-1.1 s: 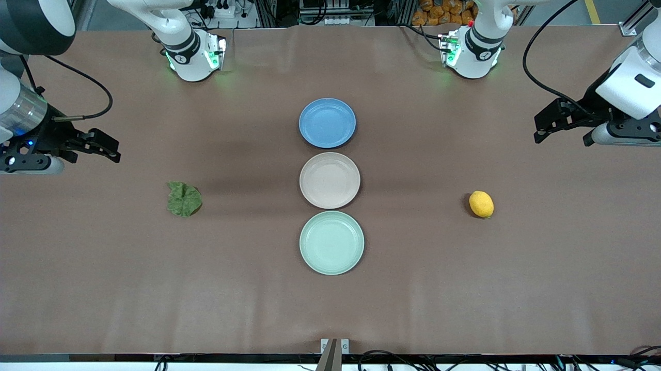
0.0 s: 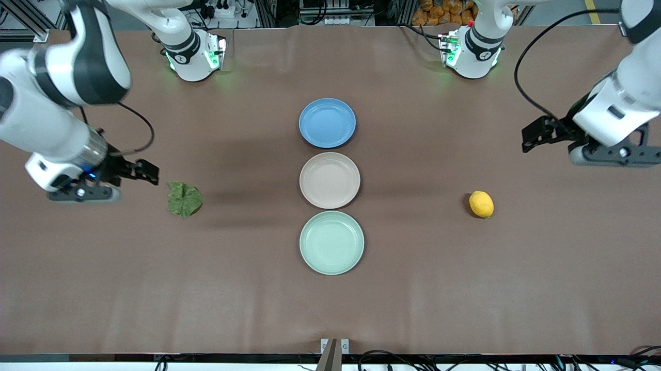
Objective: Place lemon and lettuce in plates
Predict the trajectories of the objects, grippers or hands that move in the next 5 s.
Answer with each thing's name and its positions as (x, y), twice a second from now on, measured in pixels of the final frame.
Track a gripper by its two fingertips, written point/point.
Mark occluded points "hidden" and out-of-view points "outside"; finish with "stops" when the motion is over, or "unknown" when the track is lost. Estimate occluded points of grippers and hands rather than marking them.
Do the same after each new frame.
yellow lemon: (481, 204) (481, 204) (481, 204) (481, 204) (481, 204) (481, 204) (480, 204) (473, 202) (465, 199) (446, 191) (408, 174)
green lettuce leaf: (184, 200) (184, 200) (184, 200) (185, 200) (186, 201) (186, 201) (188, 201) (190, 203) (193, 205) (207, 209) (254, 223)
robot's left gripper: (526, 149)/(568, 151) (507, 173)/(544, 174) (499, 189)/(530, 188) (494, 204)/(522, 198) (488, 202)/(514, 193) (470, 201)/(495, 192) (466, 207)/(491, 199) (470, 208)/(489, 202) (468, 210)/(488, 204) (439, 198)/(459, 191) (389, 176)/(408, 168)
robot's right gripper: (120, 182)/(155, 181) (152, 196)/(181, 196) (167, 203)/(193, 203) (169, 204)/(188, 205) (180, 205)/(180, 205) (177, 206)/(185, 206) (170, 204)/(190, 206) (181, 205)/(183, 205) (181, 204)/(181, 204) (197, 210)/(198, 210) (248, 222)/(248, 223)

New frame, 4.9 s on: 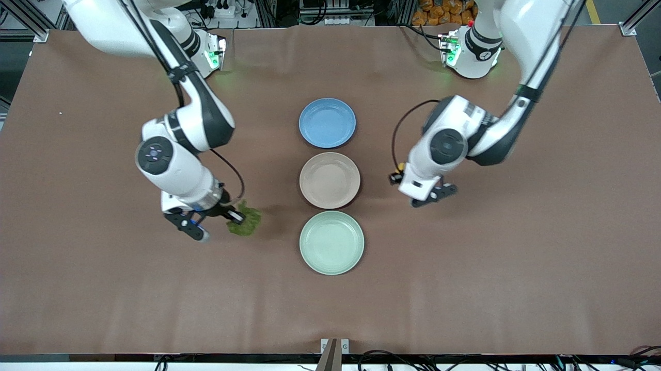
yellow lemon: (408, 174) hidden hidden hidden hidden hidden (341, 173) stops
green lettuce leaf: (244, 220) (300, 239) (323, 243) (332, 245) stops
robot's left gripper: (398, 181)/(418, 173) (356, 160)/(375, 152) (333, 166)/(351, 159) (329, 177)/(347, 169) (326, 185)/(351, 176) (362, 215)/(387, 202) (408, 219)/(437, 207) (455, 208)/(489, 198) (498, 178)/(537, 171) (521, 152)/(564, 148) (533, 140)/(576, 138)
robot's right gripper: (237, 219)/(237, 220) (293, 238)/(293, 239) (318, 243)/(318, 244) (326, 235)/(326, 247) (310, 234)/(312, 260) (265, 223)/(278, 249) (201, 197)/(227, 215) (150, 179)/(183, 190) (97, 155)/(135, 160) (76, 143)/(117, 146) (72, 141)/(113, 145)

